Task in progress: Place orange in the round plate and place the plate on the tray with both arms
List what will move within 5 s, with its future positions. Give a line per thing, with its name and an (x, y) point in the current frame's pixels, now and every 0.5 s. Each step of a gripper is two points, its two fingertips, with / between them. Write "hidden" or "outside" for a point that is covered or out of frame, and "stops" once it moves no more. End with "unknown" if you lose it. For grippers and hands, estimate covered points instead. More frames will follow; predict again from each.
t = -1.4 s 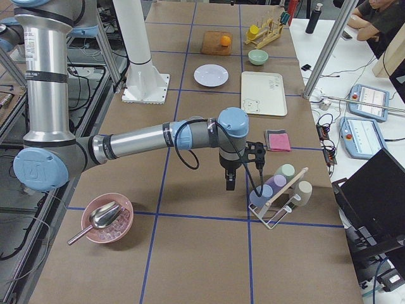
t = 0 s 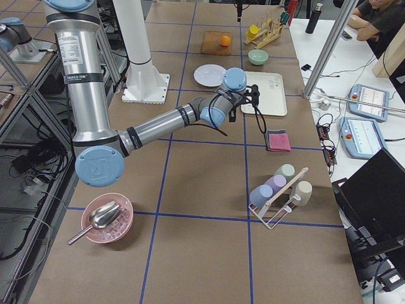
orange: (225, 41) (225, 41) (225, 41) (225, 41) (225, 41) (224, 44) (221, 51) (219, 57) (217, 64) (215, 70) (215, 70)
left gripper: (232, 122)/(232, 119) (223, 108)/(223, 105) (214, 94)/(214, 91) (212, 87)/(212, 85) (212, 83)/(212, 81) (211, 81)/(211, 80) (209, 80)/(209, 83) (207, 80)/(207, 85) (208, 81)/(208, 85) stops
right gripper: (239, 22)/(239, 20) (236, 28)/(236, 26) (232, 35)/(232, 32) (229, 40)/(229, 36) (227, 43)/(227, 38) (225, 47)/(225, 42) (223, 54)/(222, 49) (221, 60)/(219, 55) (219, 66)/(217, 61) (217, 72)/(216, 67) (219, 68)/(218, 63)

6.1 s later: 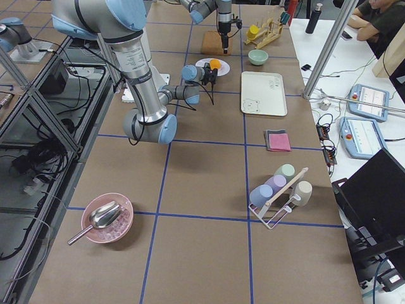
orange: (215, 64) (233, 62) (252, 64) (265, 75) (267, 81) (269, 86) stops
white round plate: (213, 67) (230, 66) (249, 68) (262, 80) (263, 85) (264, 91) stops
left gripper: (211, 72)/(211, 75) (225, 70)/(225, 74) (241, 72)/(241, 75) (252, 81)/(252, 85) (253, 87)/(251, 92) (253, 94)/(250, 99) (247, 116)/(246, 116) (240, 142)/(240, 140) (233, 179)/(233, 176) (225, 193)/(225, 190) (216, 195)/(216, 192)
right gripper: (225, 53)/(225, 49) (230, 46)/(230, 42) (234, 40)/(234, 36) (235, 37)/(235, 34) (235, 37)/(235, 34) (235, 36)/(235, 34) (233, 29)/(233, 27) (231, 21)/(231, 19) (228, 11)/(228, 9) outside outside

